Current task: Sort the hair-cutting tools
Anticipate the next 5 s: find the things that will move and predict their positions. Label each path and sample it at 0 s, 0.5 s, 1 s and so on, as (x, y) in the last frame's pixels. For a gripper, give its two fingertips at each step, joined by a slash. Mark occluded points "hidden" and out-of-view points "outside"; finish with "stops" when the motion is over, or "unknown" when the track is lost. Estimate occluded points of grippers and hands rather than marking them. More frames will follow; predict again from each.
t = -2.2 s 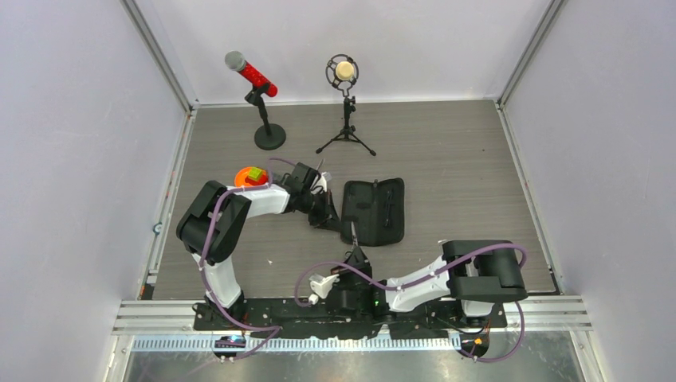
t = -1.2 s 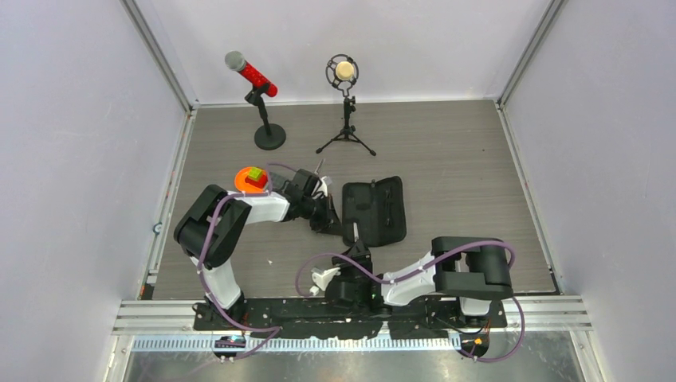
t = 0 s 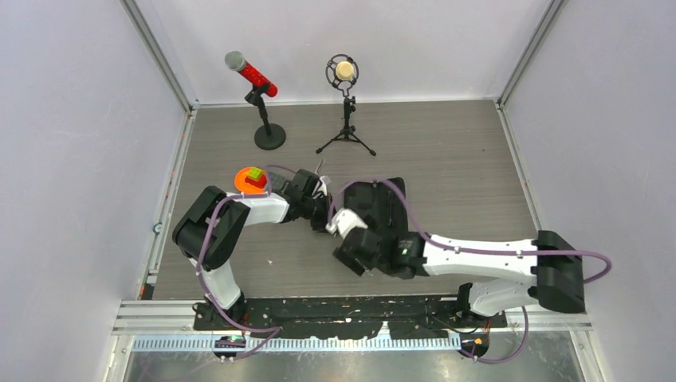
black zip case: (376, 213) (377, 213) (379, 213) (380, 214) (380, 215) (380, 216) (381, 219) (383, 222) stops
silver hair scissors: hidden (364, 252) (366, 252) (367, 253) (369, 254) (371, 254) (371, 251) (367, 245) stops
robot's right gripper: (354, 260)/(373, 237) (360, 243)/(373, 238) (361, 246)/(370, 243) (364, 246)/(367, 245) (366, 248)/(369, 247) (370, 249)/(374, 248) (366, 245)/(369, 244) (364, 237)/(367, 237) (362, 231)/(365, 231) (359, 223)/(371, 224) (372, 242)/(379, 242)

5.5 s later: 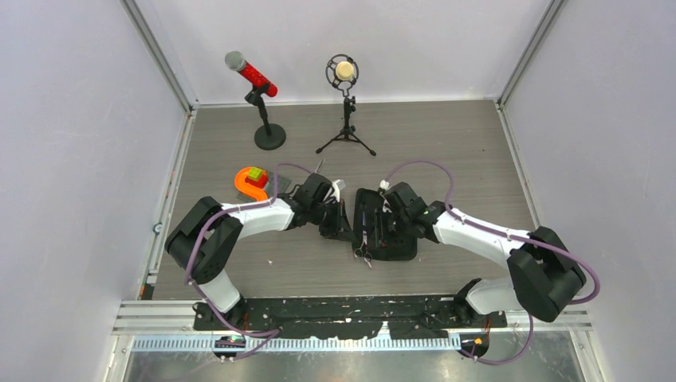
black zip case: (386, 225) (385, 225) (384, 225) (384, 223) (384, 221) (384, 218) (382, 217) (379, 218) (378, 219) (382, 228) (388, 240)
silver hair scissors: (364, 242) (364, 242) (363, 242) (363, 238) (363, 233) (363, 230) (362, 228) (358, 228) (356, 229) (361, 235) (367, 244)
robot's right gripper: (367, 246)/(375, 247) (365, 245)/(373, 245) (366, 248)/(367, 248) (367, 243)/(368, 243) (366, 238)/(368, 239) (365, 235)/(367, 236) (367, 229)/(369, 230) (358, 233)/(359, 233) (359, 229)/(361, 229) (359, 220)/(371, 220) (370, 207)/(390, 210)

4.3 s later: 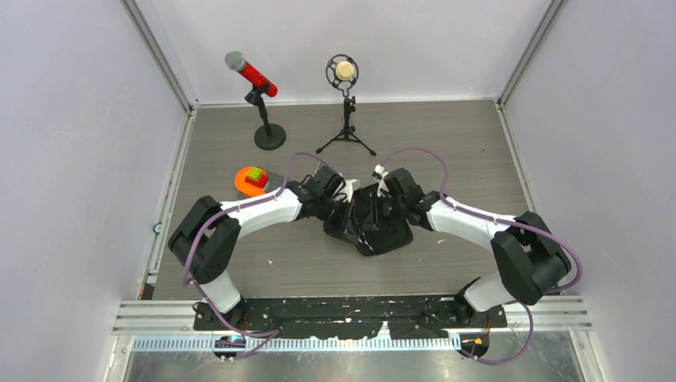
black zip case: (379, 219) (390, 246) (382, 227) (387, 220) stops
silver hair scissors: (358, 229) (369, 248) (365, 236) stops
robot's left gripper: (357, 244)/(358, 244) (359, 257)/(359, 257) (358, 242)/(359, 242) (364, 242)/(368, 240) (336, 210)/(358, 205) (341, 197)/(360, 198) (350, 202)/(358, 202) (350, 214)/(350, 214) (351, 216)/(351, 216) (352, 218)/(352, 218) (355, 222)/(356, 222)
robot's right gripper: (361, 228)/(365, 228) (362, 205)/(381, 206) (389, 216)/(410, 220) (389, 220)/(411, 223) (390, 218)/(413, 220) (392, 223)/(412, 225) (386, 230)/(400, 229) (372, 242)/(381, 239) (376, 247)/(384, 244) (378, 246)/(383, 244) (375, 242)/(379, 240)

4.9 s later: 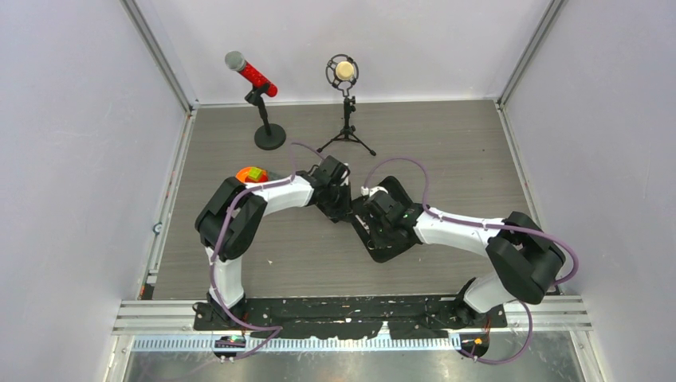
silver thinning shears: hidden hidden (314, 177) (311, 179) (308, 215) (309, 234) (310, 237) (310, 241) (314, 240) (323, 233) (335, 224)
black comb: (322, 206) (322, 206) (322, 206) (326, 207) (330, 225) (332, 233) stops
robot's left gripper: (355, 221)/(356, 221) (341, 213)/(354, 211) (306, 175)/(329, 175) (306, 185)/(324, 185) (307, 218)/(314, 218) (299, 243)/(315, 243) (304, 220)/(322, 220) (310, 223)/(315, 223) (314, 223)/(314, 223) (318, 207)/(318, 207) (331, 205)/(331, 205)
robot's right gripper: (375, 242)/(379, 240) (370, 236)/(386, 229) (379, 230)/(406, 223) (385, 231)/(412, 225) (389, 234)/(416, 229) (392, 234)/(419, 230) (395, 230)/(424, 229) (388, 228)/(417, 230) (383, 219)/(412, 219) (361, 230)/(384, 226) (346, 226)/(364, 222)

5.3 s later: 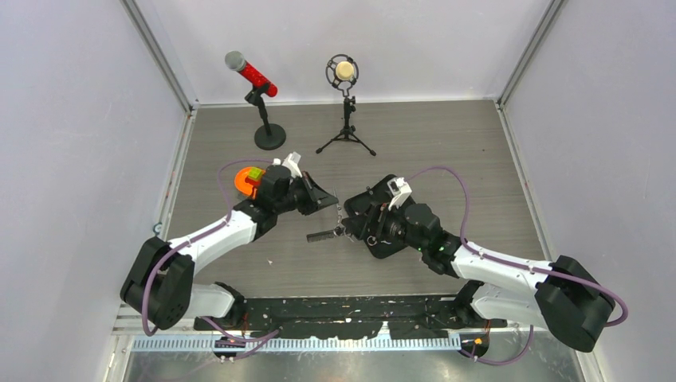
silver thinning shears: (341, 219) (342, 219) (344, 230) (348, 234) (352, 221) (355, 201) (358, 197) (336, 200) (306, 208) (288, 221) (286, 223)
robot's left gripper: (336, 200)/(336, 199) (340, 200)/(341, 200) (347, 210)/(347, 210) (352, 214)/(352, 214) (333, 205)/(347, 207) (334, 207)/(344, 204) (350, 203)/(353, 200) (345, 201)/(345, 201) (294, 211)/(295, 210) (282, 224)/(282, 224) (278, 227)/(279, 227)
robot's right gripper: (344, 224)/(360, 220) (344, 226)/(360, 221) (350, 203)/(362, 198) (349, 201)/(350, 201) (360, 189)/(360, 189) (374, 168)/(374, 168) (380, 167)/(380, 167) (378, 173)/(381, 173) (366, 190)/(388, 188) (336, 202)/(356, 196) (331, 215)/(342, 210)

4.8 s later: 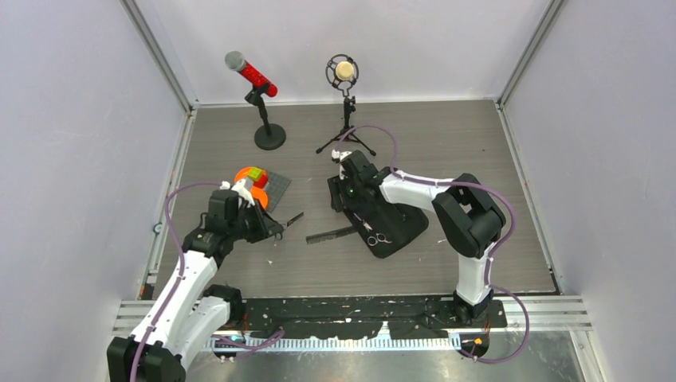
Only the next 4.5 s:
black zip case: (386, 216) (354, 203) (342, 208) (341, 207) (338, 204) (340, 201) (340, 199) (340, 199) stops
silver hair scissors: (369, 230) hidden hidden (359, 216) (355, 217) (351, 217) (350, 217) (349, 217) (347, 216) (344, 214)
silver thinning shears: (286, 225) (289, 219) (308, 221) (317, 231) (314, 227) (310, 220) (310, 222) (312, 222) (312, 218) (312, 213)
black comb: (331, 235) (361, 257) (373, 254) (372, 253) (369, 251) (363, 250) (360, 250) (359, 250) (352, 247) (345, 245)
robot's left gripper: (280, 228)/(281, 227) (280, 223)/(281, 223) (299, 224)/(300, 224) (307, 234)/(308, 233) (308, 232)/(309, 232) (296, 221)/(297, 221) (300, 229)/(301, 228) (303, 224)/(304, 223) (306, 219)/(307, 219) (305, 214)/(305, 214)
robot's right gripper: (334, 210)/(348, 204) (330, 243)/(338, 236) (352, 205)/(363, 198) (370, 196)/(380, 193) (377, 206)/(379, 206) (378, 211)/(379, 211) (378, 211)/(379, 211) (377, 211)/(378, 211) (375, 212)/(376, 212) (369, 215)/(376, 212)

